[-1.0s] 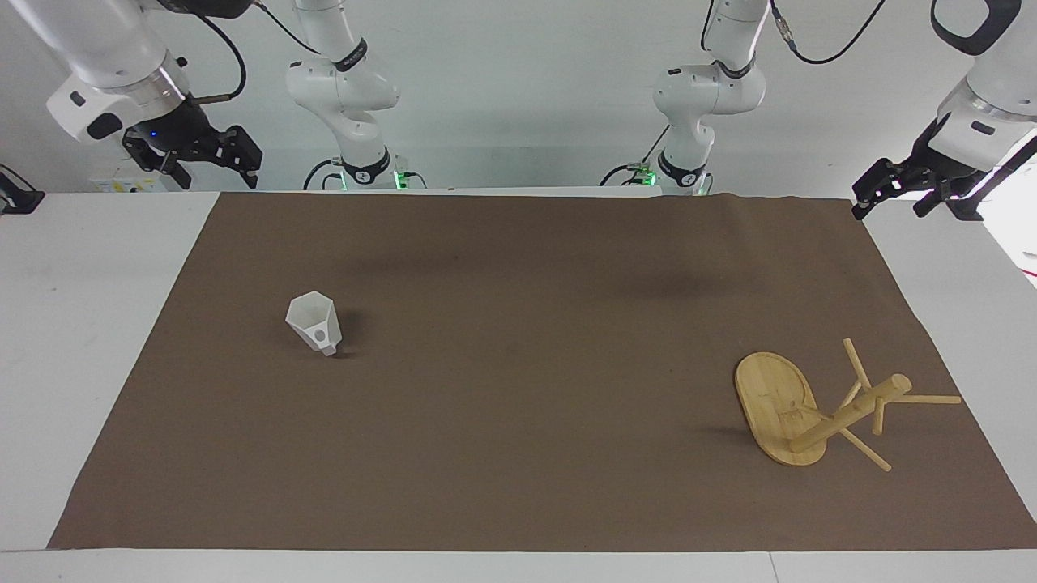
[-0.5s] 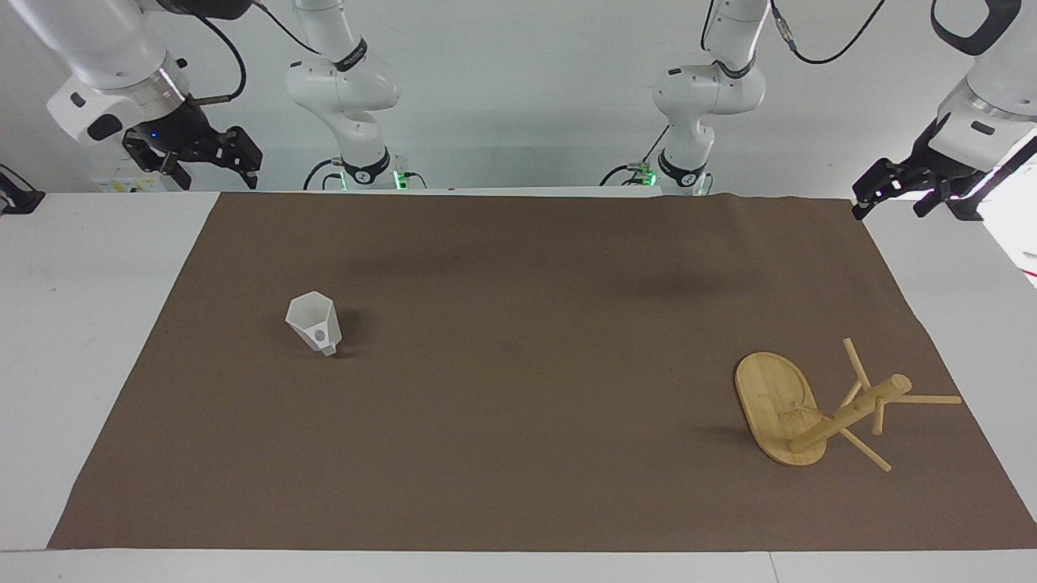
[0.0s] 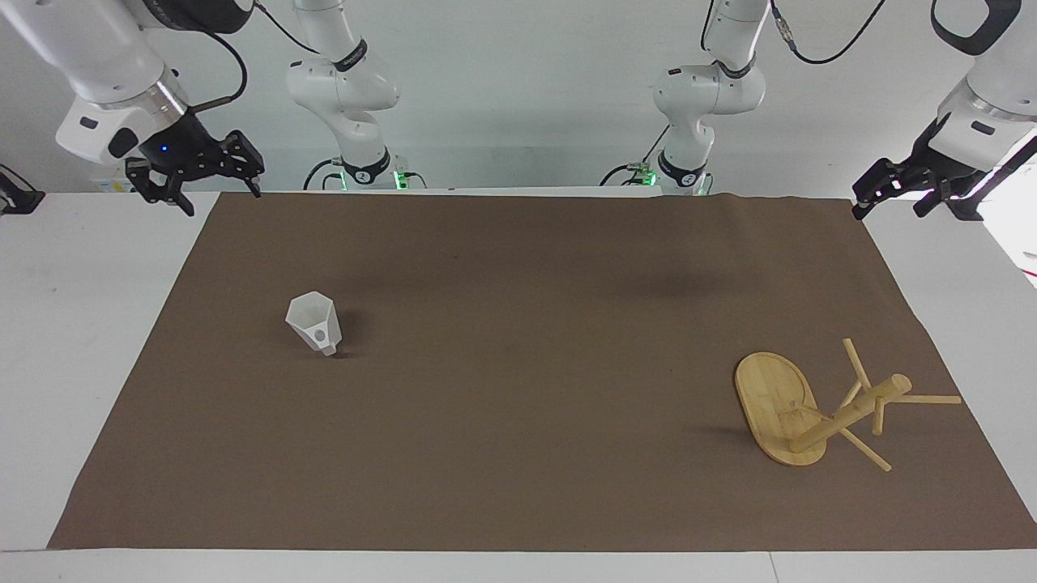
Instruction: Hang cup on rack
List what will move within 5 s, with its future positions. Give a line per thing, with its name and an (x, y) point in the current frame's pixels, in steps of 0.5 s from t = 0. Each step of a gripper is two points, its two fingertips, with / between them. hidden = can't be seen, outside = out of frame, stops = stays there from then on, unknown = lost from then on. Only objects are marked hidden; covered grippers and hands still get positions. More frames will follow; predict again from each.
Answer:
white faceted cup: (314, 322) (314, 322) (314, 322) (314, 322) (324, 325) (326, 325) (329, 321) (335, 319) (402, 322) (535, 312) (596, 304)
left gripper: (191, 215)/(259, 196) (193, 287)/(232, 244) (224, 338)/(236, 292) (286, 356)/(291, 314) (313, 359)/(313, 319) (323, 354)/(321, 318) (332, 344)/(329, 313) (337, 342)/(333, 314) (404, 348)/(402, 314) (528, 336)/(536, 303) (585, 329)/(596, 296)
right gripper: (857, 219)/(919, 215) (857, 219)/(919, 215) (857, 219)/(919, 215) (857, 219)/(919, 215) (857, 219)/(919, 215) (857, 219)/(919, 215) (857, 219)/(919, 215) (857, 219)/(919, 215) (850, 226)/(913, 224) (695, 254)/(754, 247) (601, 285)/(659, 276)

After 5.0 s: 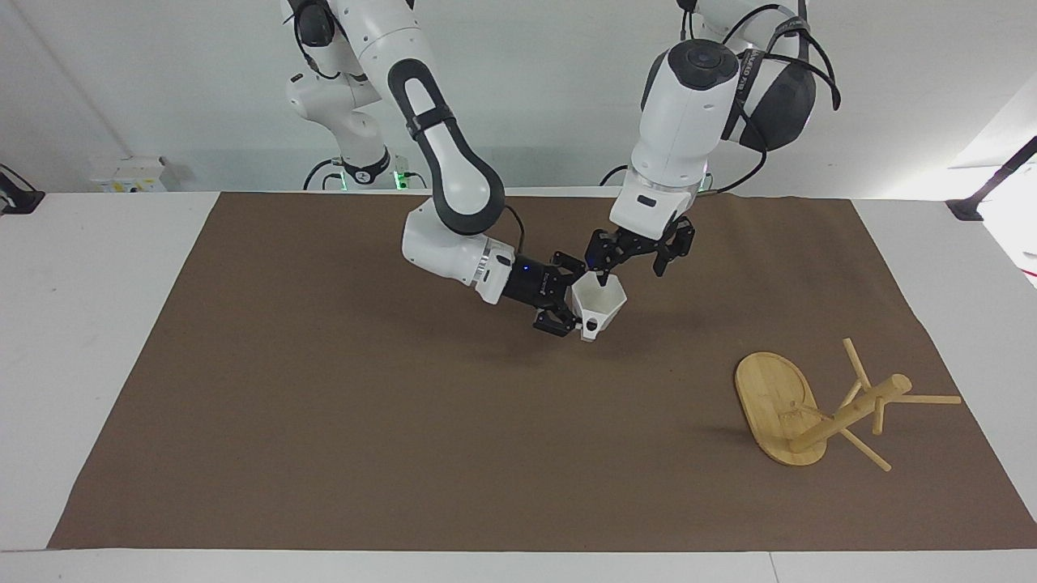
white faceted cup: (596, 304) (595, 306) (595, 306) (610, 321) (658, 361) (693, 380) (745, 376) (759, 401) (777, 406) (791, 414) (797, 421)
left gripper: (585, 329)/(596, 296) (583, 327)/(596, 295) (583, 327)/(596, 295) (565, 337)/(584, 285) (487, 342)/(498, 292) (323, 328)/(337, 278) (257, 289)/(291, 235) (211, 231)/(271, 203) (189, 207)/(255, 201) (190, 195)/(255, 194) (190, 193)/(255, 193)
right gripper: (601, 285)/(659, 275) (607, 300)/(642, 295) (614, 300)/(625, 298) (627, 311)/(635, 310) (672, 346)/(680, 346) (704, 362)/(710, 362) (751, 352)/(756, 348) (762, 378)/(767, 374) (777, 385)/(782, 380) (795, 378)/(800, 373) (820, 328)/(826, 325)

